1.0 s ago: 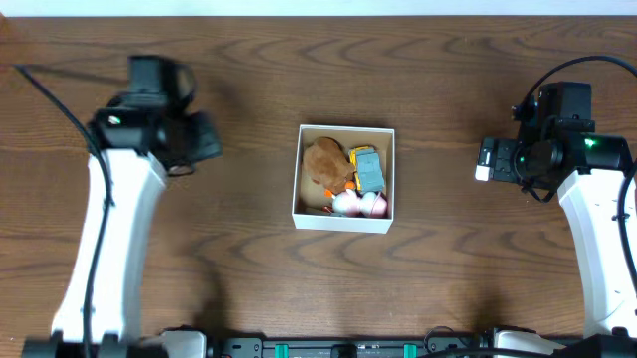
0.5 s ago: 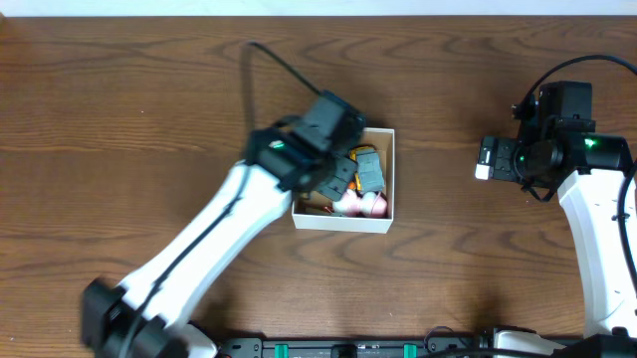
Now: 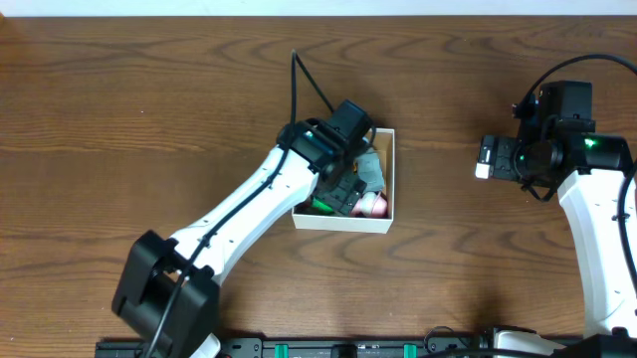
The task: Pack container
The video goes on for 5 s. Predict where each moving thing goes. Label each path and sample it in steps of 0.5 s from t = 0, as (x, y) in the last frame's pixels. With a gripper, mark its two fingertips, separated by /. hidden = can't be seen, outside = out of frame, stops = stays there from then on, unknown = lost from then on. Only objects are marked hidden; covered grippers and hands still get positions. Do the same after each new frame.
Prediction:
robot's left gripper: (305, 175)/(345, 199) (183, 110)/(240, 110) (140, 126)/(199, 118) (131, 217)/(193, 206) (133, 235)/(193, 223) stops
robot's right gripper: (478, 160)/(527, 168) (474, 118)/(527, 122) (481, 101)/(538, 103) (520, 189)/(590, 197) (522, 236)/(590, 249) (511, 256)/(576, 269) (520, 233)/(590, 241) (515, 195)/(585, 199) (476, 197)/(534, 199) (463, 203)/(518, 201) (463, 203)/(518, 201)

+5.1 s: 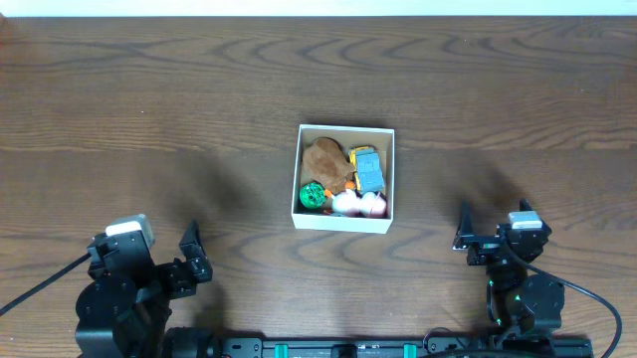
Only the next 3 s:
robot's left gripper: (133, 236)/(193, 224) (133, 236)/(193, 224) (135, 243)/(194, 230) (139, 203)/(193, 192) (156, 207)/(207, 199) stops

